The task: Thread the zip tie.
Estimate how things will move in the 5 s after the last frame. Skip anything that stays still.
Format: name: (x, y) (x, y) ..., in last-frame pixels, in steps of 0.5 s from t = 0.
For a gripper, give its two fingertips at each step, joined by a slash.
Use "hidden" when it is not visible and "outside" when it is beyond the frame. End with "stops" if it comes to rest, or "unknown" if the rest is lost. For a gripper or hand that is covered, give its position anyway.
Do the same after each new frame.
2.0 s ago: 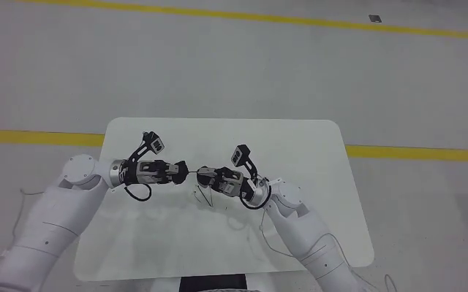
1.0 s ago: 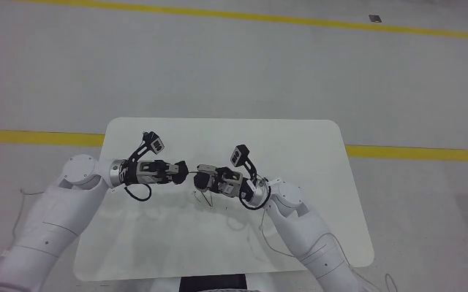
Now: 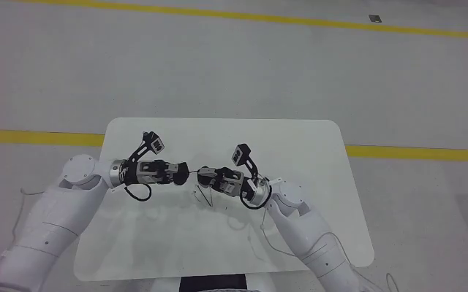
black zip tie: (186, 172) (188, 168) (185, 170) (184, 170) (183, 170) (183, 171) (182, 170) (181, 170) (181, 172) (178, 173) (173, 178)
left gripper: (185, 168)/(189, 174) (183, 160)/(189, 179) (187, 161)/(193, 177) (189, 165)/(194, 174) (190, 168)/(194, 172) (190, 168)/(194, 173) (190, 168)/(194, 172) (190, 168)/(195, 172) (189, 170)/(194, 172) (186, 172)/(191, 174) (181, 177)/(186, 179)
right gripper: (197, 171)/(198, 174) (200, 166)/(200, 170) (198, 168)/(198, 172) (197, 170)/(197, 174) (197, 172)/(198, 175) (197, 171)/(197, 175) (197, 170)/(197, 174) (196, 170)/(197, 174) (195, 172)/(196, 176) (208, 159)/(203, 182) (208, 161)/(202, 186)

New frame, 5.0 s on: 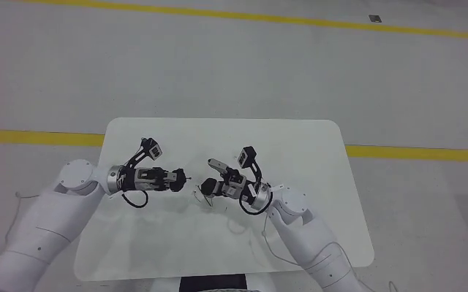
black zip tie: (173, 178) (167, 174) (162, 169) (152, 159) (144, 151) stops
left gripper: (181, 177)/(186, 179) (176, 173)/(180, 174) (170, 169)/(175, 170) (160, 159)/(165, 160) (152, 151)/(157, 151) stops
right gripper: (208, 161)/(202, 186) (208, 161)/(201, 187) (207, 162)/(201, 187) (207, 162)/(200, 188) (200, 164)/(200, 188) (187, 181)/(197, 190) (187, 187)/(204, 190) (185, 190)/(206, 192) (182, 196)/(203, 194) (183, 199)/(204, 196) (186, 198)/(206, 196)

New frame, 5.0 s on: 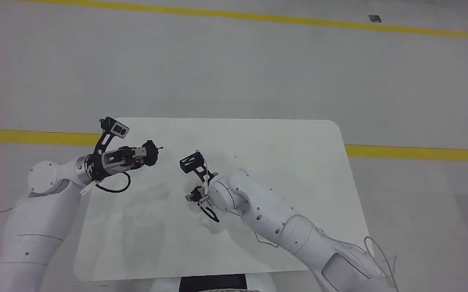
black zip tie: hidden hidden hidden hidden hidden hidden hidden (203, 177) (204, 172) (200, 162) (191, 152)
right gripper: (186, 198)/(206, 196) (190, 195)/(207, 196) (194, 193)/(207, 196) (195, 193)/(204, 195) (195, 193)/(200, 194) (197, 191)/(200, 193) (200, 181)/(203, 184) (203, 174)/(204, 177) (204, 168)/(204, 171) (201, 158)/(201, 161) (192, 148)/(192, 152)

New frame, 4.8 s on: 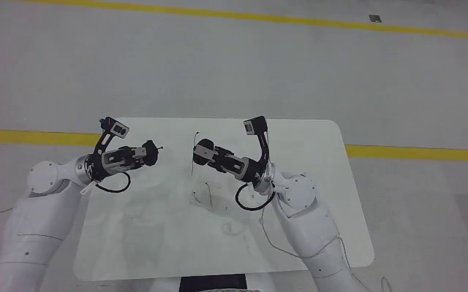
black zip tie: (144, 151) (148, 151) (148, 151) (148, 151) (150, 157) (151, 164) (151, 167) (147, 172) stops
black zip tie: (193, 153) (186, 150) (167, 139) (162, 143) (161, 149) (159, 155) (159, 158) (158, 164) (155, 167) stops
left gripper: (152, 151)/(157, 151) (156, 150)/(162, 150) (156, 150)/(162, 151) (156, 150)/(162, 151) (158, 155)/(163, 157) (159, 161)/(165, 164) (159, 165)/(164, 167) (155, 170)/(160, 172) stops
right gripper: (195, 149)/(195, 153) (187, 146)/(187, 149) (167, 137)/(169, 136) (162, 140)/(165, 139) (160, 146)/(162, 144) (158, 151)/(159, 149) (158, 155)/(159, 153) (156, 161)/(158, 159) (155, 165)/(155, 163) stops

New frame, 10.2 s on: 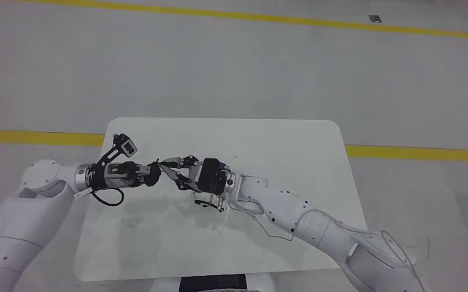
black zip tie: (147, 172) (147, 172) (147, 172) (147, 172) (147, 173) (148, 173) (148, 164) (148, 156) (148, 145) (150, 142) (151, 142)
black zip tie: (159, 166) (161, 166) (162, 167) (164, 168) (167, 167) (170, 167) (168, 156) (167, 145) (163, 131) (162, 127) (163, 127)
left gripper: (155, 170)/(160, 172) (155, 170)/(160, 172) (155, 170)/(160, 172) (155, 170)/(160, 172) (155, 170)/(160, 172) (155, 170)/(160, 172) (155, 161)/(160, 164) (155, 153)/(159, 155) (156, 142)/(160, 143) (157, 138)/(161, 140) (158, 138)/(162, 139)
right gripper: (159, 165)/(160, 163) (161, 164)/(162, 162) (162, 166)/(163, 164) (163, 171)/(167, 162) (164, 182)/(176, 155) (165, 192)/(184, 147) (168, 185)/(191, 144) (171, 177)/(198, 140) (173, 168)/(202, 134) (172, 165)/(203, 131) (170, 155)/(195, 130)

